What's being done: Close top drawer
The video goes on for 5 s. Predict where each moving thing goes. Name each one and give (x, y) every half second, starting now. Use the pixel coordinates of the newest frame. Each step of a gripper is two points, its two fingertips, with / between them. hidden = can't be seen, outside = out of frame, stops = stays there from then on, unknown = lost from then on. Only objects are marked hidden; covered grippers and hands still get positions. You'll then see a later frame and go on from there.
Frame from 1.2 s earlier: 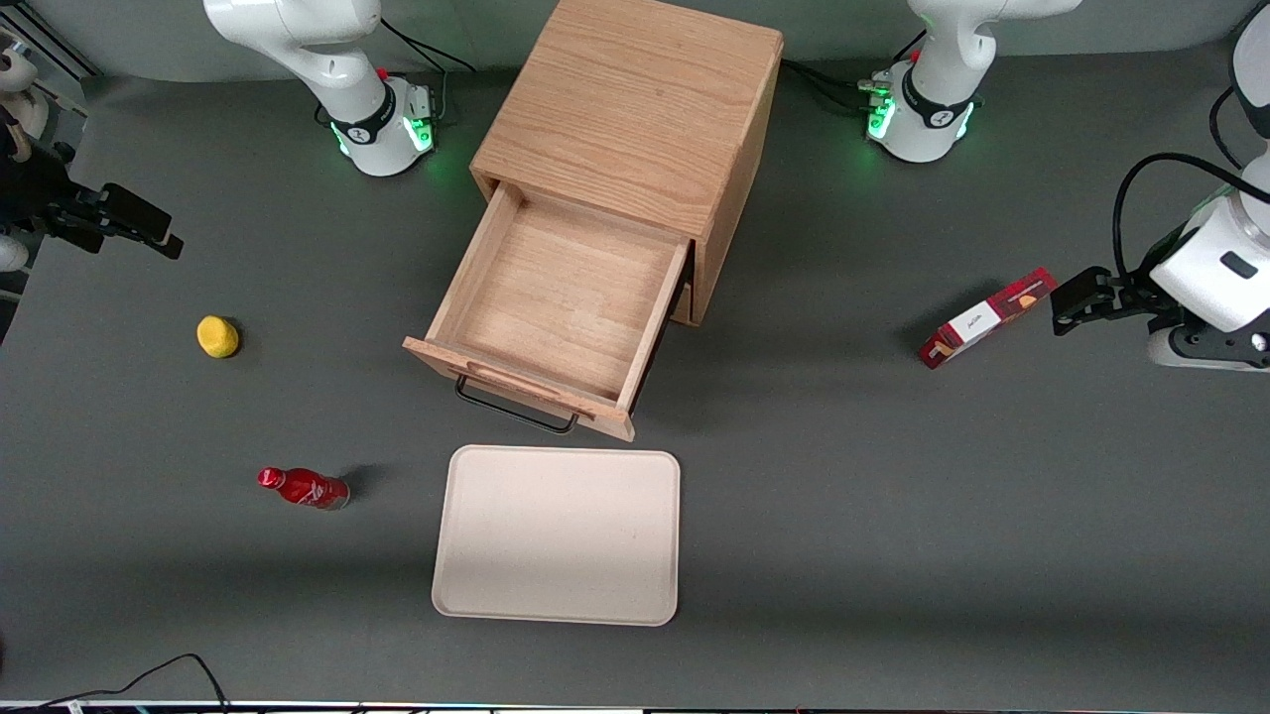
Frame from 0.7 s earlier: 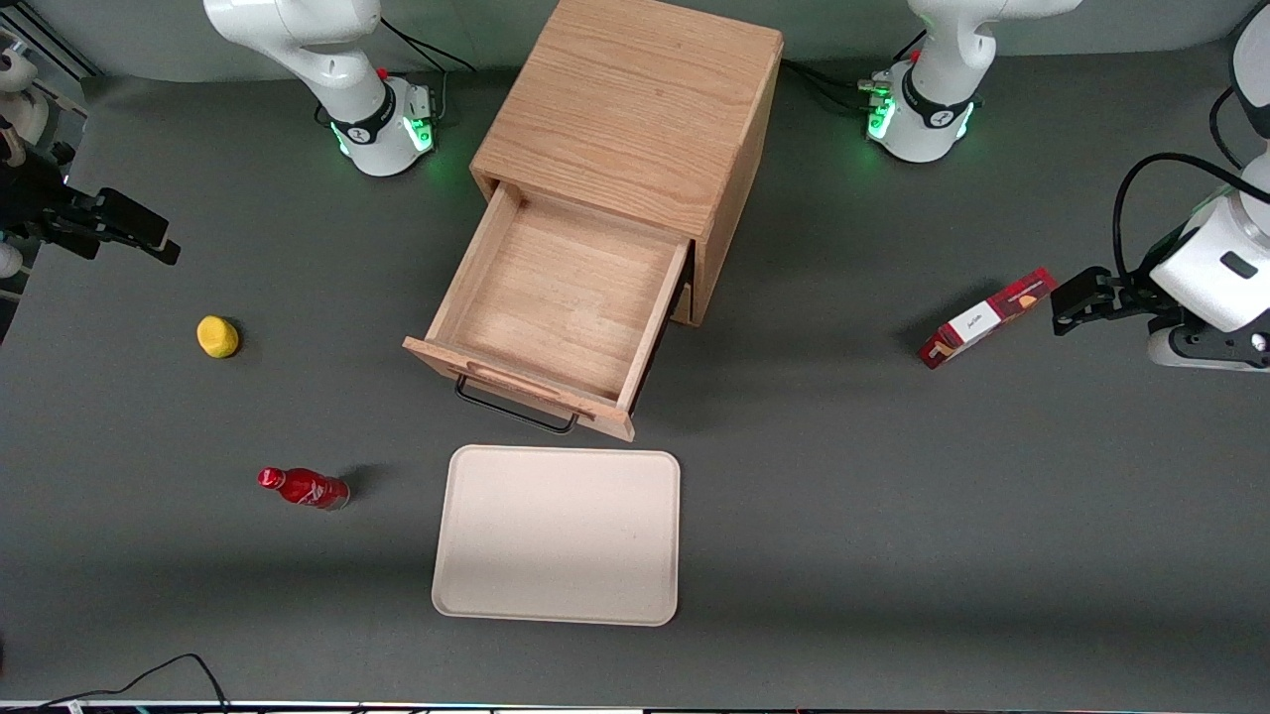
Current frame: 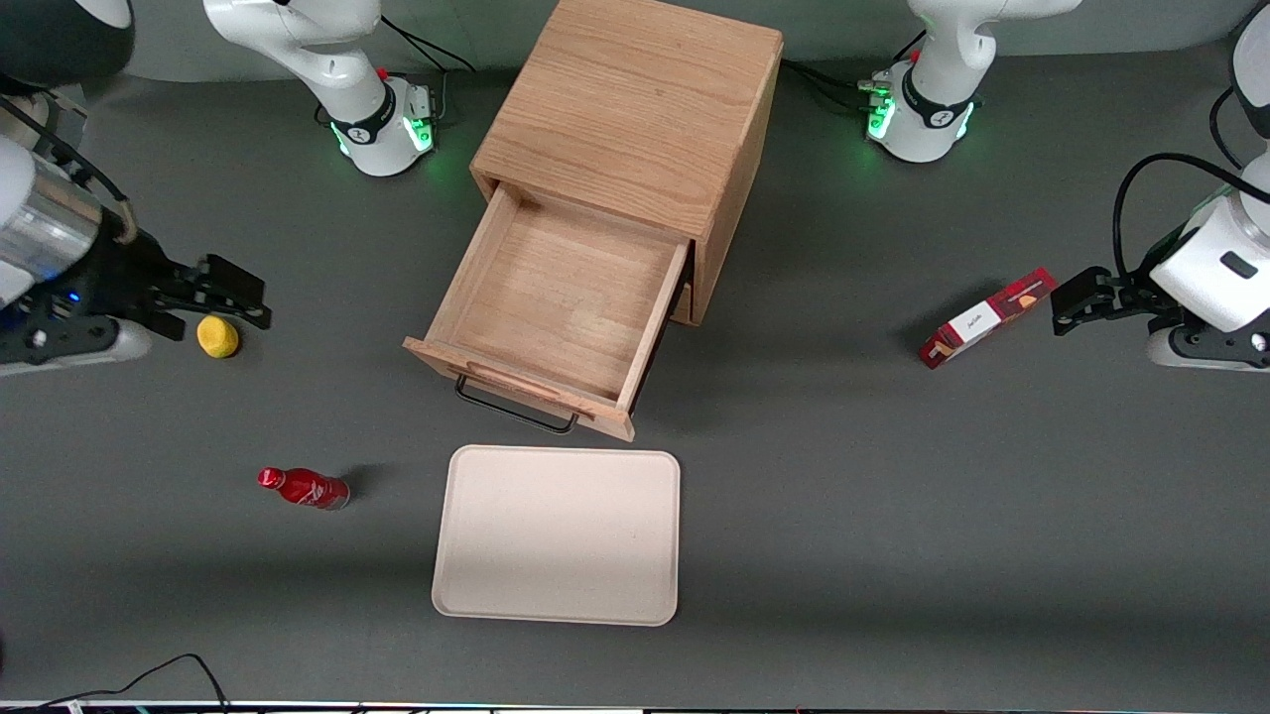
wooden top drawer: (558, 305) (558, 305) (558, 305) (558, 305) (558, 305) (558, 305) (558, 305) (558, 305) (558, 305) (560, 299) (569, 281)
gripper: (186, 331)/(266, 320) (279, 364)/(356, 348) (357, 389)/(429, 356) (391, 429)/(443, 368) (402, 456)/(441, 391) (418, 456)/(454, 393) (457, 460)/(486, 401) (473, 456)/(503, 398) (480, 457)/(508, 401) (486, 454)/(516, 400) (512, 432)/(540, 377)

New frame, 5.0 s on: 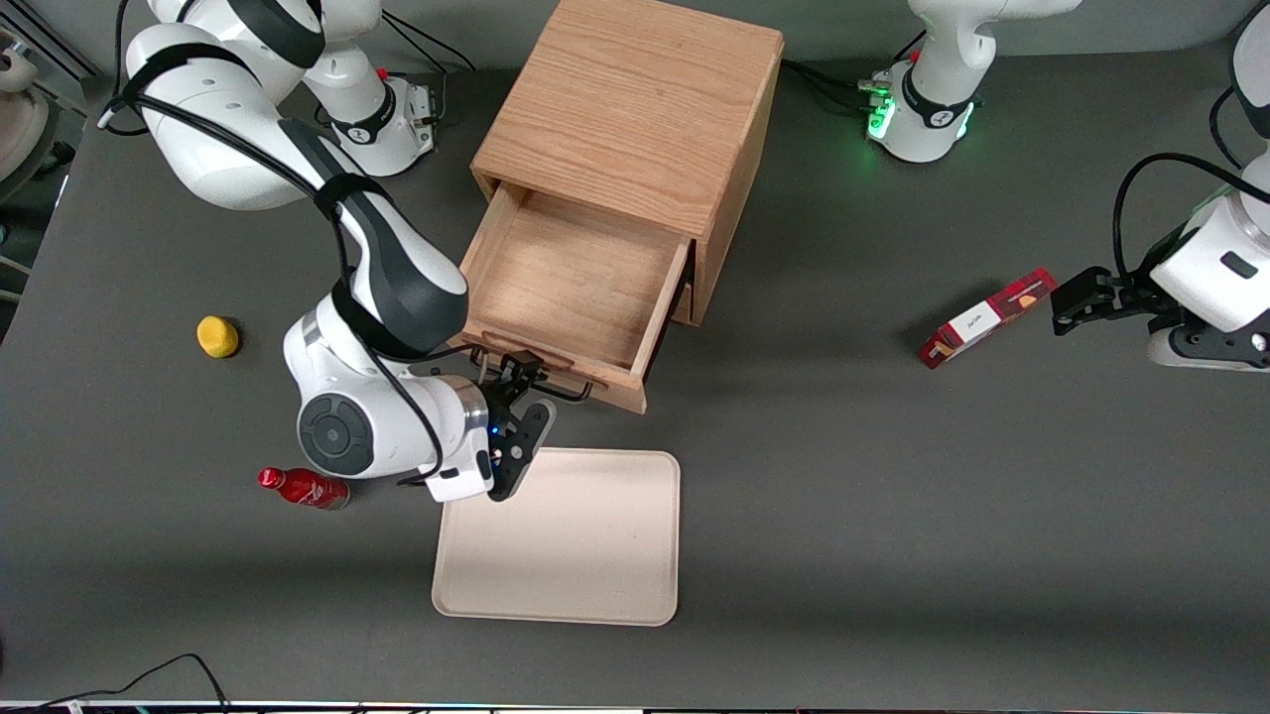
wooden top drawer: (569, 280) (583, 248) (592, 225) (599, 208) (608, 188) (617, 168) (622, 156) stops
gripper: (514, 430)/(542, 375) (521, 390)/(549, 334) (526, 361)/(553, 307) (537, 345)/(565, 292) (546, 333)/(575, 280) (558, 299)/(585, 245) (554, 283)/(582, 230) (555, 283)/(583, 230) (544, 273)/(578, 218) (416, 189)/(486, 151) (193, 188)/(274, 183)

